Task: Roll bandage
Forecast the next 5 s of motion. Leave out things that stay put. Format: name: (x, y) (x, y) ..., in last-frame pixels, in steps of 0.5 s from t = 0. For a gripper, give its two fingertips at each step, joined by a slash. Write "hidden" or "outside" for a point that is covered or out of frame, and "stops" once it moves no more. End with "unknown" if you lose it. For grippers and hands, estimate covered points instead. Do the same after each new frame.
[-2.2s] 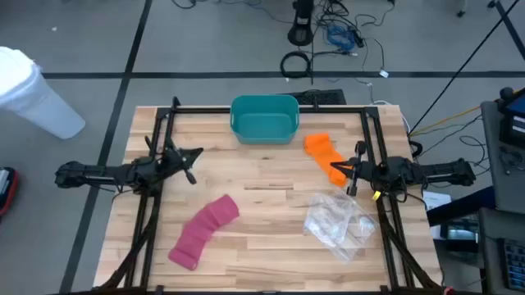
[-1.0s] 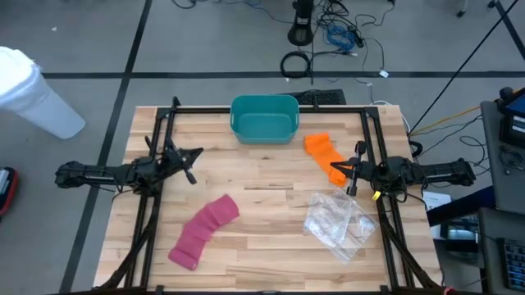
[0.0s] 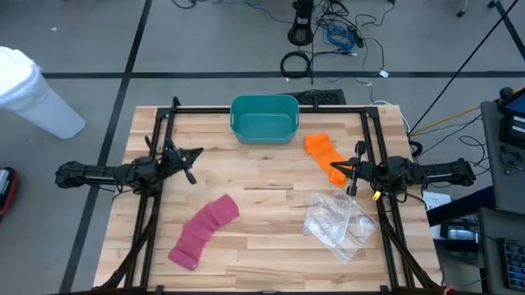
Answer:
robot's left gripper: (203, 149)/(204, 150) (203, 149)/(204, 150) (203, 149)/(204, 150) (203, 148)/(203, 149) (206, 154)/(206, 155) (206, 154)/(206, 155) (206, 152)/(207, 153) (211, 148)/(212, 149) (221, 152)/(222, 153) (236, 155)/(236, 157) (242, 152)/(243, 153)
robot's right gripper: (330, 164)/(330, 164) (330, 164)/(330, 164) (332, 156)/(332, 156) (325, 161)/(326, 160) (322, 166)/(324, 159) (318, 165)/(320, 157) (317, 161)/(319, 156) (312, 160)/(315, 154) (306, 169)/(309, 162) (312, 173)/(316, 166) (316, 167)/(321, 160)

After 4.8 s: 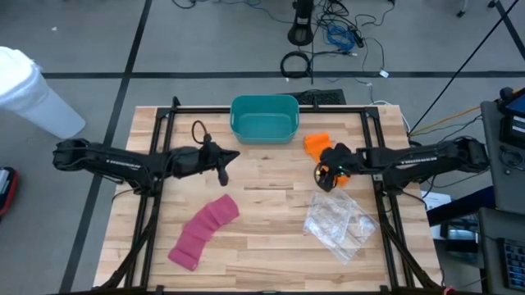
robot's left gripper: (240, 152)/(240, 153) (242, 147)/(242, 148) (241, 143)/(242, 144) (246, 149)/(247, 150) (262, 159)/(262, 160) (263, 159)/(263, 160) (262, 160)/(263, 161) (263, 164)/(264, 165) (261, 171)/(261, 173) (260, 169)/(260, 170) (259, 165)/(259, 166)
robot's right gripper: (315, 172)/(319, 164) (316, 163)/(321, 157) (321, 158)/(321, 158) (323, 150)/(323, 150) (332, 159)/(332, 159) (342, 175)/(342, 175) (335, 179)/(339, 174) (322, 149)/(325, 145) (322, 141)/(326, 137) (322, 139)/(327, 136) (321, 137)/(322, 136)

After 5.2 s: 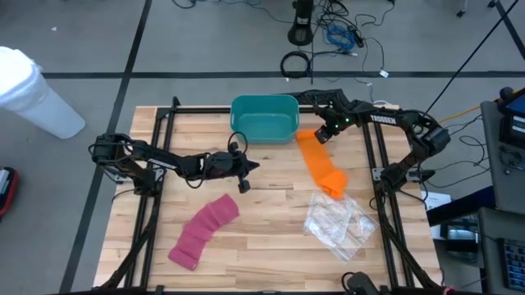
orange bandage: (322, 163) (317, 160) (320, 160) (320, 160) (320, 160) (320, 160) (320, 160) (318, 159) (317, 160) (316, 170) (312, 178)
robot's left gripper: (259, 165)/(259, 166) (259, 165)/(259, 166) (259, 162)/(259, 164) (261, 164)/(261, 166) (261, 159)/(262, 160) (261, 159)/(262, 160) (261, 160)/(262, 161) (261, 160)/(261, 161) (267, 154)/(267, 155) (280, 160)/(280, 161) (281, 173)/(282, 174)
robot's right gripper: (319, 136)/(319, 135) (319, 134)/(319, 134) (325, 127)/(325, 126) (330, 137)/(331, 136) (329, 140)/(336, 138) (325, 137)/(331, 136) (321, 134)/(326, 133) (322, 132)/(322, 132) (323, 135)/(323, 134) (327, 156)/(327, 156) (316, 177)/(316, 177)

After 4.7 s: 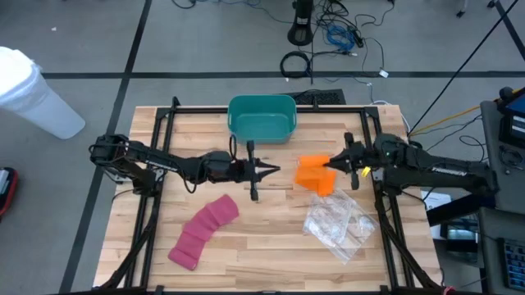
orange bandage: (316, 174) (309, 179) (306, 180) (305, 180) (304, 180) (300, 179) (293, 179) (285, 178) (289, 180) stops
robot's left gripper: (280, 167)/(280, 169) (283, 174)/(283, 179) (284, 173)/(283, 184) (284, 176)/(283, 186) (282, 172)/(282, 174) (283, 174)/(283, 175) (276, 165)/(276, 166) (255, 152)/(255, 152) (270, 158)/(270, 158) (273, 156)/(273, 156) (271, 170)/(271, 170)
robot's right gripper: (323, 164)/(323, 164) (310, 179)/(310, 179) (308, 183)/(308, 183) (304, 183)/(304, 183) (305, 182)/(305, 182) (305, 187)/(305, 182) (312, 182)/(313, 174) (312, 178)/(314, 172) (313, 193)/(313, 186) (316, 180)/(318, 174) (300, 186)/(304, 174)

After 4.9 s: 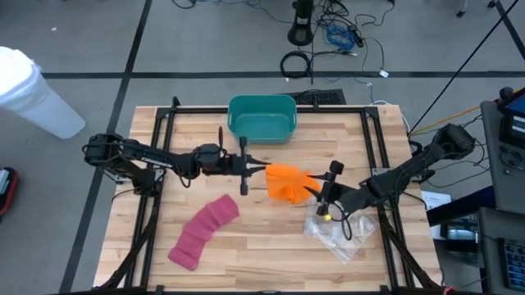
orange bandage: (290, 183) (288, 183) (284, 179) (282, 181) (281, 182) (281, 179) (280, 181) (280, 188) (281, 193) (281, 185) (282, 182)
robot's left gripper: (271, 167)/(271, 167) (271, 165)/(271, 165) (268, 159)/(268, 159) (263, 165)/(263, 166) (263, 164)/(263, 165) (263, 161)/(263, 161) (263, 152)/(263, 152) (266, 169)/(266, 169) (266, 173)/(267, 174) (268, 182)/(268, 182) (270, 187)/(270, 188)
robot's right gripper: (304, 186)/(307, 176) (291, 194)/(293, 178) (286, 197)/(287, 188) (291, 192)/(292, 178) (284, 186)/(286, 174) (282, 184)/(283, 172) (281, 196)/(281, 196) (288, 200)/(288, 200) (283, 181)/(283, 181) (289, 142)/(289, 142) (289, 152)/(291, 148)

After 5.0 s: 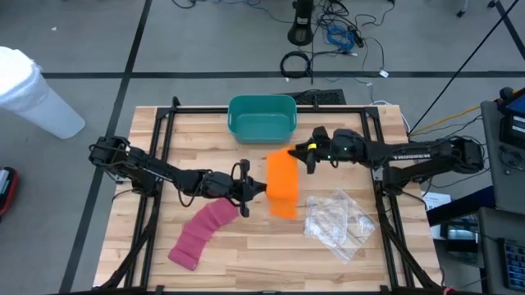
orange bandage: (282, 182) (283, 191) (283, 192) (283, 185) (282, 186) (284, 188) (289, 180) (293, 175) (292, 174) (292, 172) (292, 168)
robot's left gripper: (270, 187)/(270, 188) (272, 191)/(272, 192) (269, 176)/(269, 177) (269, 173)/(269, 173) (267, 166)/(267, 167) (267, 187)/(267, 187) (271, 195)/(271, 195) (269, 181)/(269, 181) (266, 162)/(266, 162) (268, 158)/(268, 159) (268, 156)/(268, 156)
robot's right gripper: (289, 152)/(291, 148) (309, 163)/(309, 154) (306, 198)/(304, 188) (293, 199)/(292, 191) (294, 211)/(294, 211) (301, 161)/(301, 161) (300, 164)/(301, 157) (304, 168)/(306, 157) (308, 178)/(308, 169) (308, 181)/(308, 172) (309, 167)/(311, 160)

